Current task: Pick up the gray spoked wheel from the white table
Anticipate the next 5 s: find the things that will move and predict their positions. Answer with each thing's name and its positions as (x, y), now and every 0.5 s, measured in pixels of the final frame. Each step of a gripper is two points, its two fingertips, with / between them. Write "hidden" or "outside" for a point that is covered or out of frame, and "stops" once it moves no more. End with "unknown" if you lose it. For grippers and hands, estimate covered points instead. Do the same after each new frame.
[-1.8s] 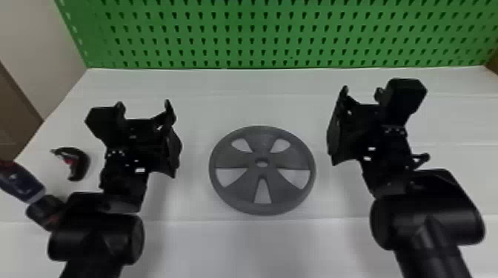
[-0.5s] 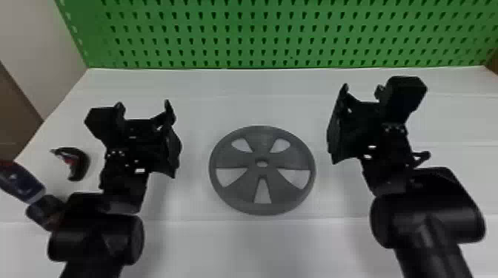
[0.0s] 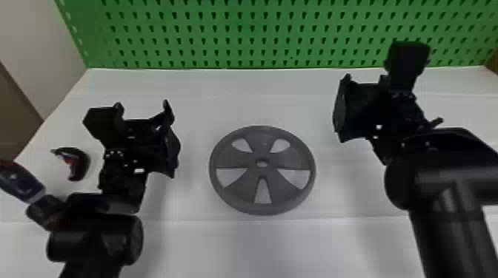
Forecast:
robot's left gripper: (126, 105)/(169, 103) (122, 104)/(165, 102) (122, 103)/(165, 102) (125, 100)/(168, 101) (126, 99)/(169, 101) (126, 99)/(168, 101) (126, 98)/(169, 101) (126, 98)/(169, 100) stops
robot's right gripper: (351, 78)/(380, 78) (347, 89)/(375, 89) (345, 117)/(371, 115) (349, 139)/(373, 137) (348, 154)/(372, 152) (351, 161)/(374, 160) (350, 161)/(374, 159) (338, 163)/(361, 161) (312, 165)/(334, 161) (305, 167)/(326, 162) (303, 168)/(324, 163)

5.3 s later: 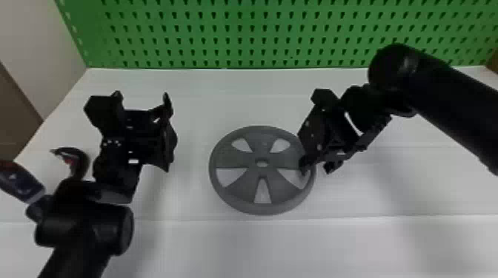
robot's right gripper: (302, 176)/(324, 173) (307, 173)/(329, 172) (306, 156)/(329, 154) (299, 159)/(322, 159) (291, 163)/(316, 167) (293, 158)/(319, 164) (302, 157)/(327, 163) (303, 164)/(329, 169) (302, 175)/(327, 181) (302, 177)/(327, 184) (301, 178)/(325, 186)

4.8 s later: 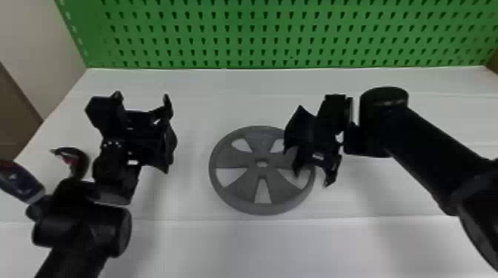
gray spoked wheel: (262, 168) (262, 168) (262, 168) (262, 168) (267, 167) (268, 156) (269, 144) (281, 111) (287, 85) (291, 73) (293, 69)
robot's left gripper: (126, 94)/(169, 97) (126, 94)/(169, 97) (126, 93)/(169, 97) (126, 94)/(170, 97) (126, 94)/(170, 97) (126, 93)/(169, 97) (124, 95)/(168, 98) (122, 94)/(166, 97) (116, 92)/(161, 94) (114, 89)/(159, 91) (118, 91)/(162, 92)
robot's right gripper: (300, 178)/(324, 185) (301, 178)/(325, 186) (300, 181)/(320, 188) (307, 183)/(320, 187) (315, 184)/(319, 185) (314, 182)/(318, 183) (319, 160)/(323, 161) (335, 122)/(339, 123) (336, 101)/(340, 102) (338, 91)/(342, 92) (344, 79)/(348, 80)

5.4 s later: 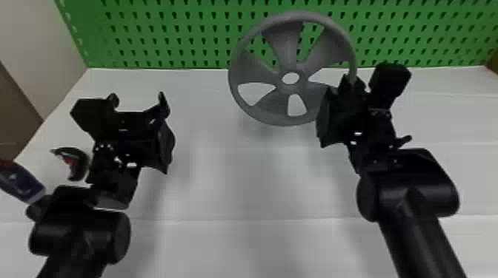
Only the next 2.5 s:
gray spoked wheel: (293, 70) (295, 76) (294, 80) (293, 83) stops
robot's right gripper: (347, 76)/(351, 77) (351, 83)/(356, 83) (351, 86)/(355, 87) (348, 87)/(352, 88) stops

